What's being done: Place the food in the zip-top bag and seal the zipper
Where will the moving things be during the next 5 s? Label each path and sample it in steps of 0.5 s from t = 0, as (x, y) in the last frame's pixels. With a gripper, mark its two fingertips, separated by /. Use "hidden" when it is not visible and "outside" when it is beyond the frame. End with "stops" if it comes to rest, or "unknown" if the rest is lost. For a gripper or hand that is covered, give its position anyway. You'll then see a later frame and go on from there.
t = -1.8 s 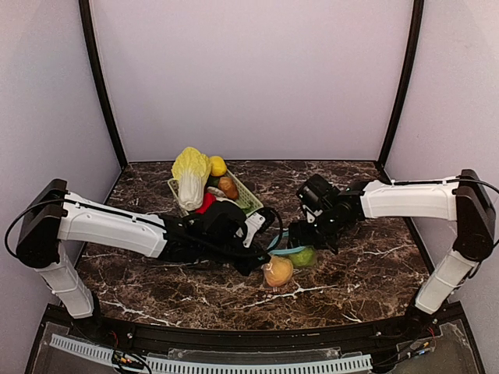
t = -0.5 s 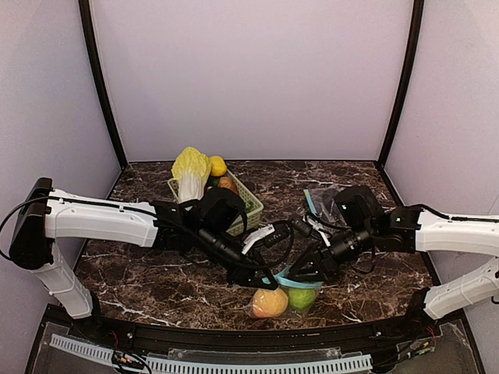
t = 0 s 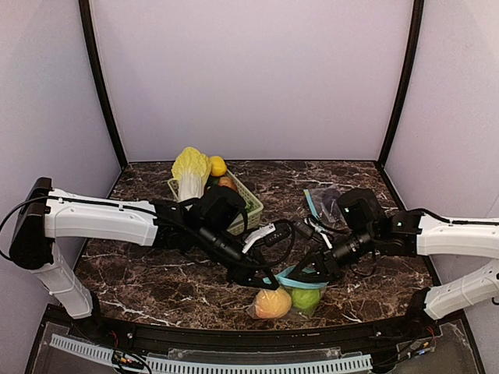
robot's left gripper: (276, 285)/(277, 286) (272, 284)/(273, 285) (269, 287)/(269, 289) (261, 284)/(265, 295) (268, 271)/(269, 274) (267, 273)/(270, 278) (268, 277)/(268, 278) (267, 284)/(267, 284) stops
robot's right gripper: (290, 281)/(290, 279) (291, 279)/(292, 274) (288, 285)/(290, 278) (289, 282)/(289, 282) (288, 280)/(288, 280) (289, 278)/(289, 278) (290, 277)/(290, 277) (286, 274)/(288, 265) (271, 274)/(272, 269) (269, 277)/(269, 273) (269, 276)/(269, 275)

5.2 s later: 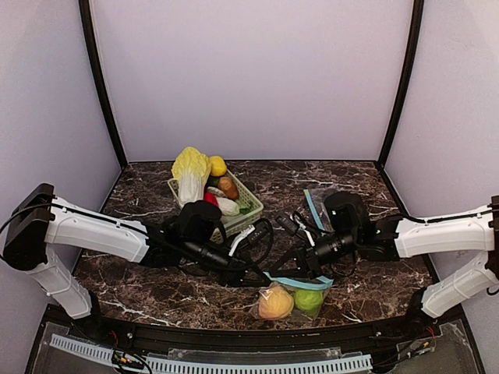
clear zip-top bag with blue zipper: (292, 296) (291, 287) (279, 282) (269, 273) (263, 271) (260, 271) (269, 265) (291, 241) (306, 234) stops
orange peach: (275, 303) (272, 291) (261, 284) (251, 276) (245, 275) (242, 275) (252, 270) (275, 245) (290, 232) stops
green pear-shaped fruit: (308, 298) (305, 289) (294, 287) (282, 279) (277, 277) (274, 276) (282, 269) (301, 246) (314, 238) stops
robot's left gripper: (268, 282)/(268, 283) (263, 275)/(263, 275) (246, 259)/(246, 259) (235, 252)/(235, 252) (227, 250)/(227, 250) (224, 250)/(225, 250) (218, 247)/(231, 254) (202, 222)/(222, 231) (166, 211)/(188, 214) (113, 198)/(137, 191) (87, 188)/(115, 184)
robot's right gripper: (271, 274)/(271, 273) (275, 269)/(275, 268) (282, 262)/(282, 262) (289, 259)/(289, 259) (293, 260)/(293, 260) (296, 259)/(296, 259) (300, 253)/(301, 252) (324, 231)/(325, 231) (326, 215)/(345, 216) (367, 187)/(389, 196) (391, 180)/(415, 186)

